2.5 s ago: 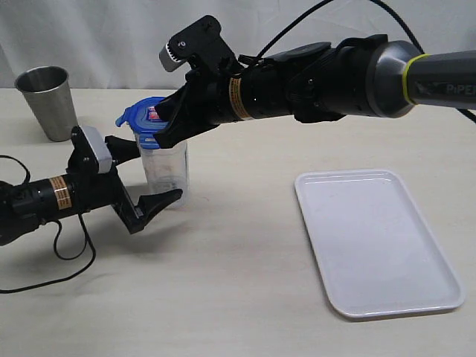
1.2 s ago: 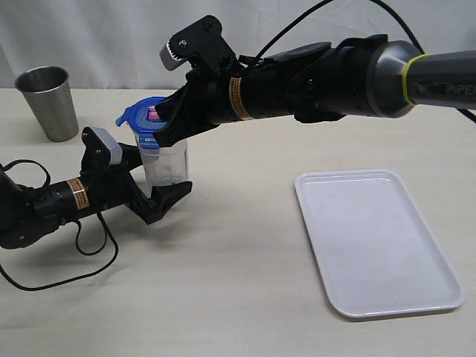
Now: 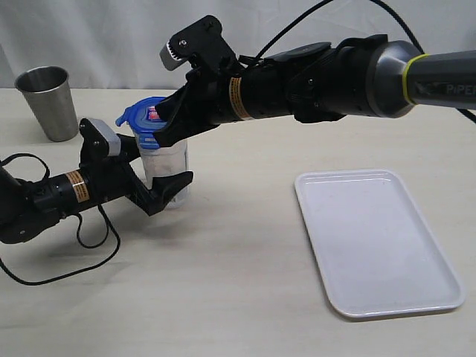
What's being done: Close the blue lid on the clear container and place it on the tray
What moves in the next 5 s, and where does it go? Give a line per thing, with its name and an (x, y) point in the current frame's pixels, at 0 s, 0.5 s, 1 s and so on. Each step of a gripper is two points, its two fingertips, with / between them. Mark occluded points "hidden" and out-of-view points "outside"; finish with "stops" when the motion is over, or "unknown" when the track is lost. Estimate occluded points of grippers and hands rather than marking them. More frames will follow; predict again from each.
clear container with blue lid: (161, 151) (160, 150) (176, 159) (180, 163) (182, 166) (182, 167) (181, 165) (182, 164) stops
robot's left gripper: (158, 143)/(191, 177) (166, 147)/(191, 175) (177, 153)/(199, 185) (190, 161)/(205, 200) (191, 163)/(205, 201) (191, 163)/(205, 201) (190, 163)/(205, 201) (188, 162)/(204, 198) (187, 159)/(204, 194) (191, 159)/(204, 201) (193, 162)/(205, 205)
robot's right gripper: (151, 113)/(154, 112) (151, 113)/(154, 112) (137, 76)/(154, 63) (274, 47)/(295, 34) (166, 114)/(179, 96) (154, 167)/(168, 135) (161, 168)/(171, 137) (162, 175)/(163, 141) (162, 171)/(162, 137) (158, 129)/(170, 91) (186, 135)/(199, 108)

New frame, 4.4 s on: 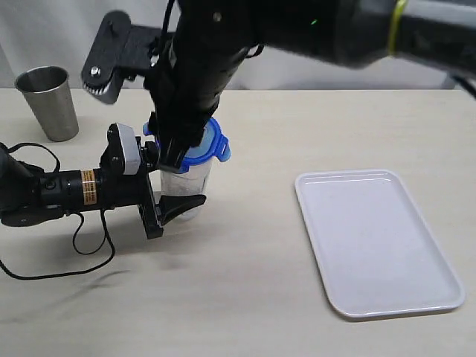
clear container with blue lid: (186, 164) (187, 164) (181, 166) (177, 169) (174, 170) (178, 169) (185, 166) (186, 163) (178, 159) (178, 160) (169, 158)
robot's left gripper: (191, 158)/(204, 200) (193, 162)/(205, 205) (193, 162)/(205, 204) (194, 164)/(204, 208) (192, 163)/(203, 208) (192, 163)/(203, 206) (191, 162)/(204, 203) (191, 163)/(205, 203) (180, 157)/(195, 196) stops
robot's right gripper: (160, 147)/(170, 109) (190, 133)/(205, 106) (176, 148)/(189, 125) (171, 165)/(182, 150) (162, 166)/(174, 155) (167, 148)/(183, 136) (192, 125)/(209, 109) (182, 102)/(207, 93) (209, 117)/(238, 119) (189, 146)/(215, 154) (181, 144)/(205, 154)

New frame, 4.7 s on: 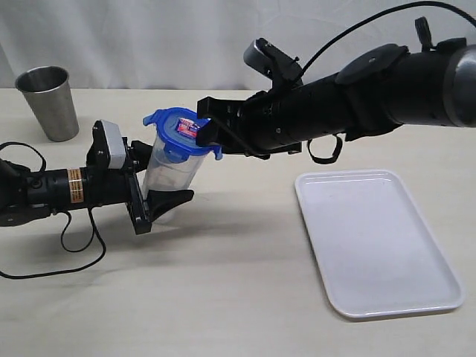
clear container with blue lid: (178, 160) (163, 157) (155, 155) (171, 161) (187, 167) (191, 168) (192, 181) (189, 183) (185, 182) (183, 182) (183, 187)
robot's left gripper: (179, 157)/(194, 196) (175, 155)/(190, 193) (171, 153)/(187, 189) (177, 154)/(191, 196) (181, 160)/(192, 205) (181, 160)/(193, 204) (186, 166)/(191, 216) (187, 168)/(191, 218) (184, 167)/(188, 217) (181, 165)/(186, 214) (180, 166)/(184, 217)
robot's right gripper: (191, 144)/(217, 152) (174, 142)/(197, 154) (159, 144)/(174, 154) (186, 161)/(201, 164) (225, 177)/(240, 174) (231, 110)/(246, 85) (215, 164)/(198, 128) (214, 172)/(195, 143) (208, 171)/(182, 151) (200, 172)/(180, 158) (204, 183)/(187, 171)

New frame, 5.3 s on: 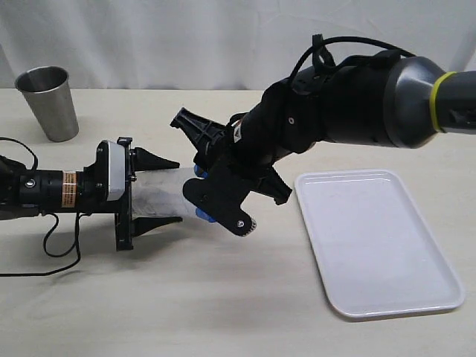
clear container with blue lid: (182, 193) (214, 186) (266, 180) (276, 180) (274, 180) (278, 183) (254, 150) (259, 141) (274, 122) (279, 82) (259, 76)
robot's left gripper: (181, 169)/(183, 221) (190, 191)/(190, 196) (189, 182)/(190, 184) (189, 180)/(189, 182) (189, 180)/(189, 182) (189, 180)/(189, 182) (189, 179)/(189, 182) (177, 161)/(178, 163) (141, 130)/(142, 131) stops
robot's right gripper: (208, 193)/(191, 182) (198, 210)/(183, 197) (252, 78)/(278, 67) (242, 141)/(287, 129) (242, 174)/(285, 161) (243, 181)/(279, 170) (216, 144)/(252, 136) (212, 126)/(246, 124) (258, 155)/(259, 112) (274, 125)/(258, 79) (240, 114)/(248, 61)

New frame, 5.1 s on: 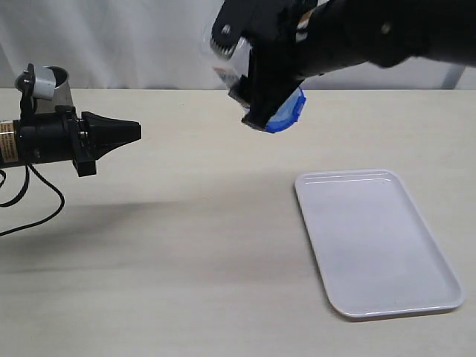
clear container with blue lid: (254, 77) (214, 57) (225, 93) (226, 140) (234, 173) (236, 197) (213, 210) stops
robot's left gripper: (141, 131)/(142, 132) (191, 146)/(191, 147) (185, 122)/(186, 123) (171, 112)/(172, 113) (152, 113)/(153, 113) (160, 149)/(160, 150) (155, 143)/(164, 161) (179, 169)/(195, 183) (214, 164)/(240, 195) (186, 99)/(220, 113) (160, 146)/(189, 160)
robot's right gripper: (231, 94)/(252, 45) (200, 34)/(232, 23) (203, 88)/(232, 70) (203, 159)/(227, 125) (236, 205)/(209, 161) (245, 229)/(219, 188) (232, 229)/(210, 179) (231, 168)/(238, 115) (327, 94)/(372, 83) stops

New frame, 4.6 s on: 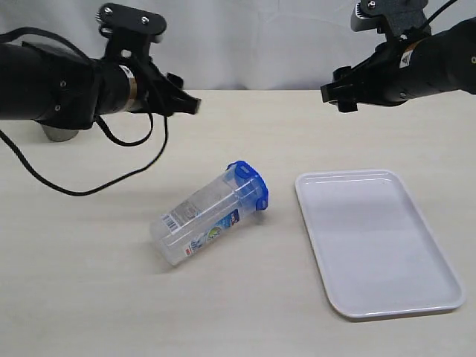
clear container with blue lid: (211, 212) (211, 212) (214, 212) (239, 185) (293, 136) (328, 131) (329, 146) (346, 127) (355, 154) (364, 161) (380, 154)
robot's left gripper: (149, 83)/(186, 95) (175, 153)/(209, 180) (203, 198)/(230, 240) (221, 172)/(245, 207) (291, 117)/(321, 150) (311, 126)/(340, 158) (320, 144)/(344, 183) (334, 82)/(329, 136) (370, 134)/(332, 167) (370, 132)/(335, 168) (352, 145)/(351, 196)
robot's right gripper: (327, 97)/(372, 87) (328, 97)/(373, 86) (328, 97)/(373, 87) (380, 82)/(384, 81) (368, 137)/(369, 137) (350, 107)/(351, 108) (366, 115)/(367, 116) (452, 60)/(455, 61) stops

